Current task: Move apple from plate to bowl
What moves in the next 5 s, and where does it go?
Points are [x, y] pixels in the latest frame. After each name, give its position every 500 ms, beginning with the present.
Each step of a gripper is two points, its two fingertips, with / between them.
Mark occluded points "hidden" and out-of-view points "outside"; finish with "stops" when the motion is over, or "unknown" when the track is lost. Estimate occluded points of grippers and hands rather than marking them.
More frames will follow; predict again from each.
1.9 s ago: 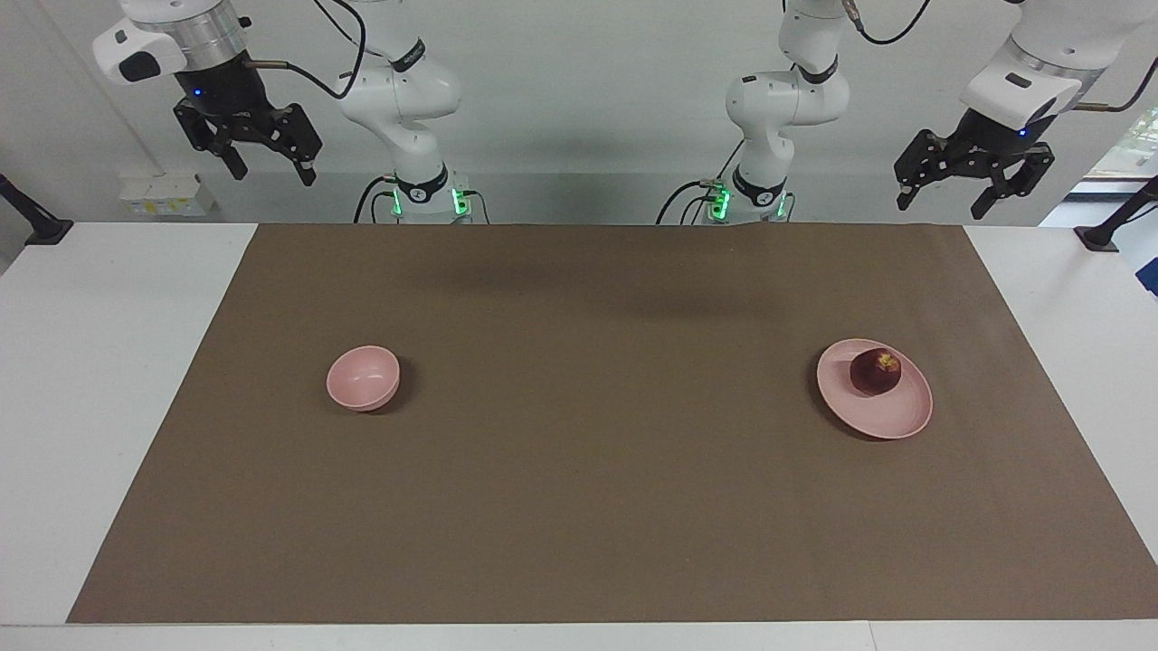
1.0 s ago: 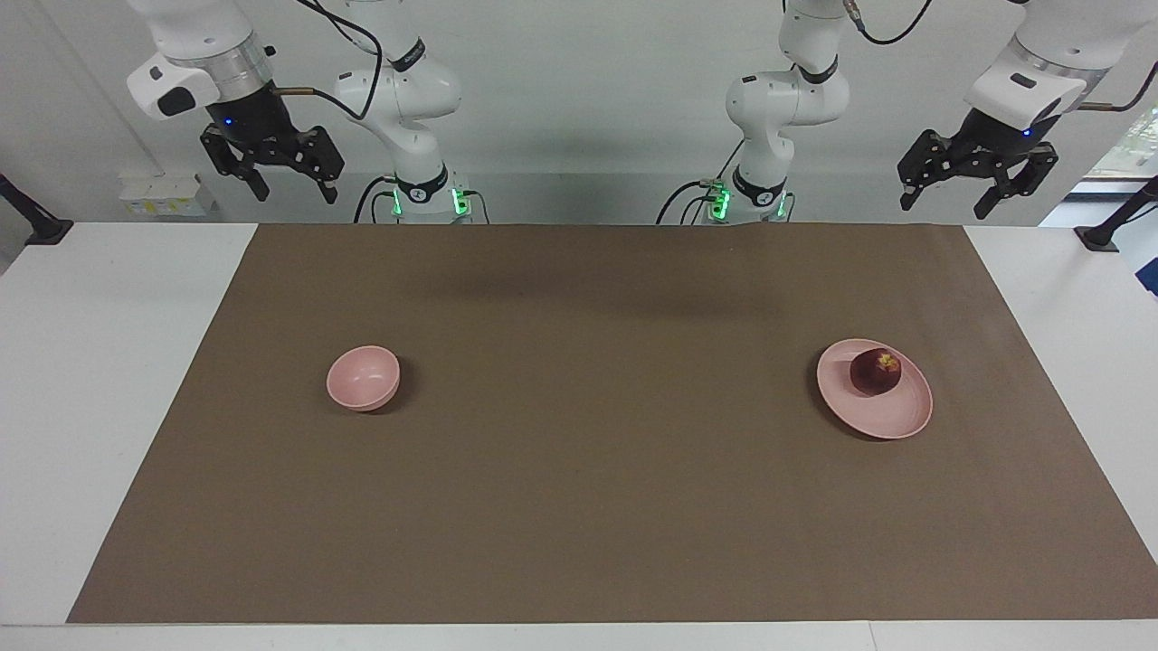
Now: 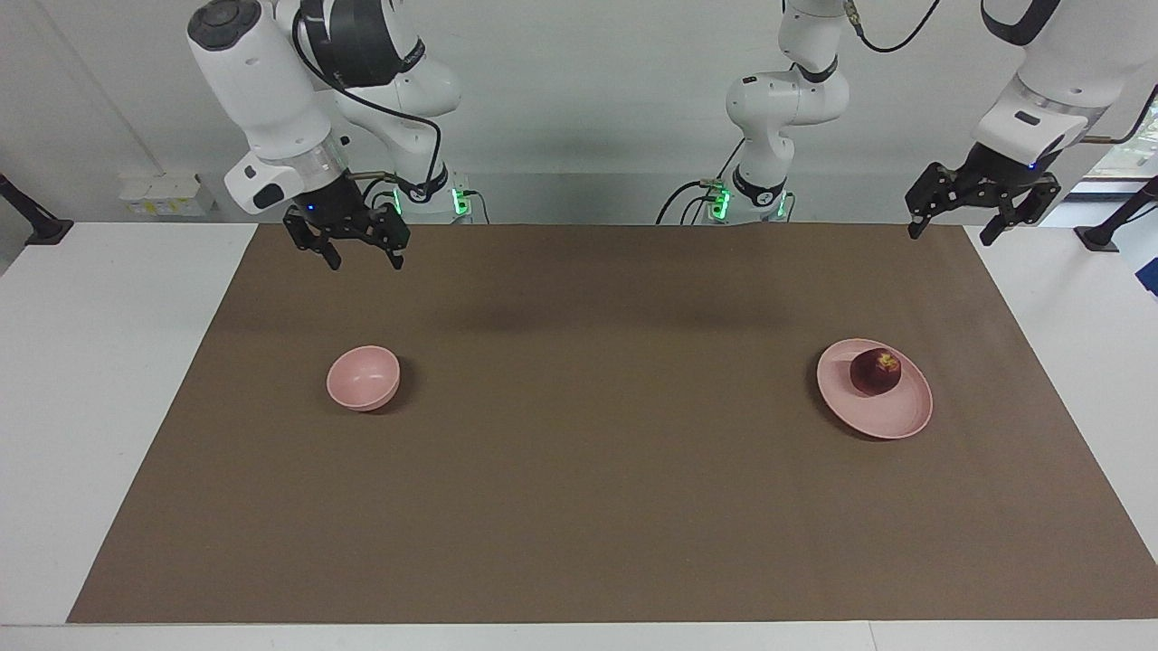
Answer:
dark red apple: [876, 371] [876, 371] [876, 371] [876, 371] [869, 372] [881, 373] [815, 360] [722, 352] [668, 340] [626, 323] [622, 320]
robot's left gripper: [916, 234]/[983, 239] [880, 303]/[939, 310] [873, 346]/[925, 351] [855, 367]/[903, 372] [854, 372]/[889, 376] [865, 372]/[900, 376] [803, 355]/[835, 364] [712, 346]/[740, 359] [642, 325]/[670, 342] [612, 312]/[641, 330] [609, 310]/[637, 328]
robot's right gripper: [339, 264]/[397, 264] [381, 304]/[434, 305] [435, 340]/[484, 346] [470, 348]/[514, 357] [504, 354]/[543, 366] [510, 352]/[548, 365] [518, 324]/[553, 340] [557, 305]/[580, 329] [591, 316]/[600, 351] [605, 312]/[615, 347] [609, 315]/[619, 344]

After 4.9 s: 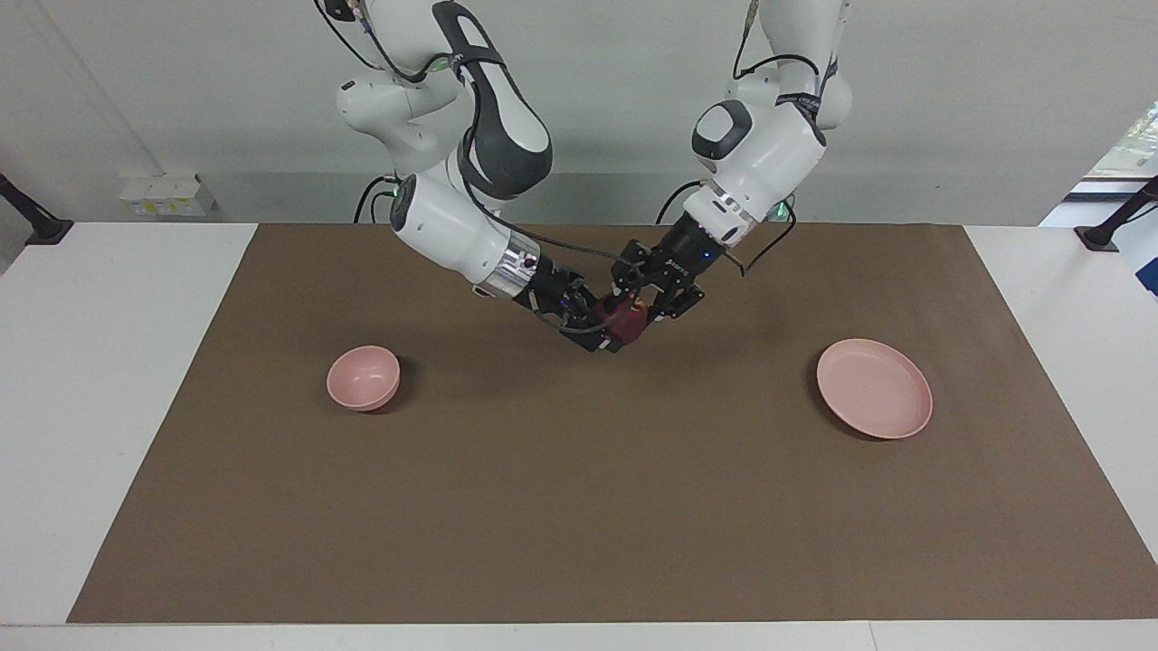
dark red apple: [622, 320] [622, 318] [619, 318] [571, 338] [501, 354] [399, 365] [354, 355] [348, 351] [358, 366] [357, 369] [367, 383]
robot's left gripper: [608, 309]/[636, 327] [604, 306]/[637, 326] [594, 295]/[635, 321] [598, 294]/[637, 319] [652, 304]/[697, 324] [707, 286]/[752, 301] [751, 265]/[805, 278] [816, 257]/[879, 266] [868, 232]/[934, 238] [872, 194]/[939, 202] [879, 188]/[947, 193]
robot's right gripper: [607, 312]/[618, 346] [610, 315]/[620, 343] [599, 324]/[609, 348] [570, 338]/[583, 360] [477, 368]/[503, 384] [380, 371]/[415, 379] [334, 361]/[372, 363] [333, 360]/[371, 363] [340, 368]/[376, 372] [339, 379]/[375, 384] [350, 381]/[391, 389]

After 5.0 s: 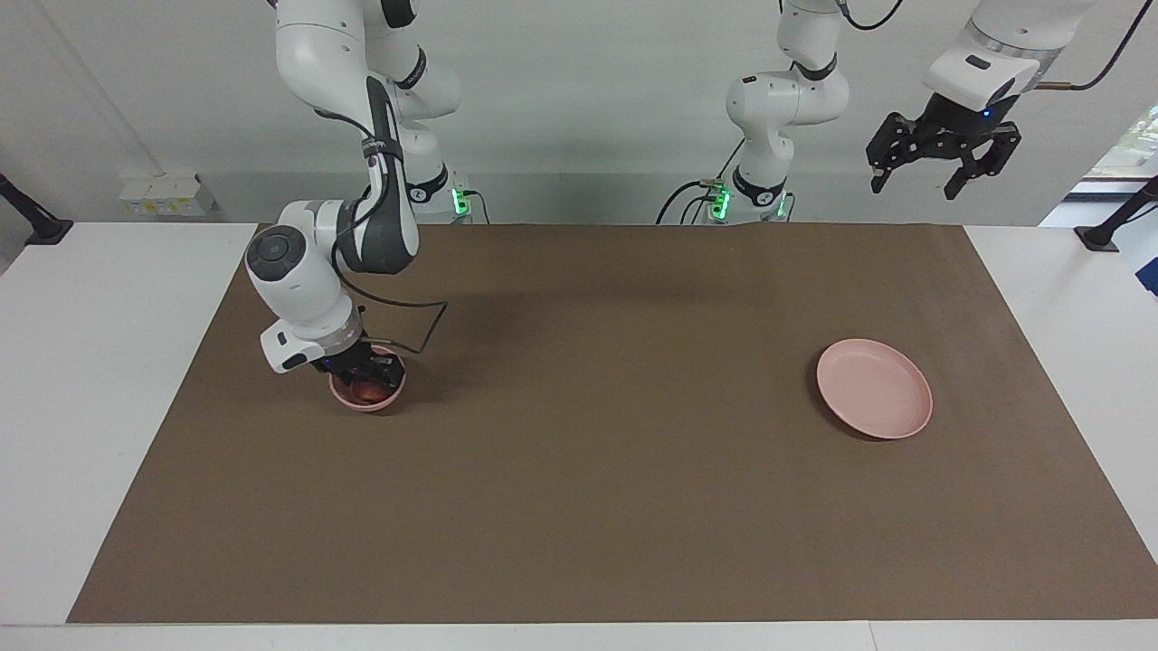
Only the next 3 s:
robot's right gripper: [349, 381]/[392, 389] [330, 366]/[381, 374] [290, 261]/[350, 268] [288, 194]/[351, 198] [273, 199]/[338, 200] [241, 205]/[308, 206] [244, 206]/[312, 207]

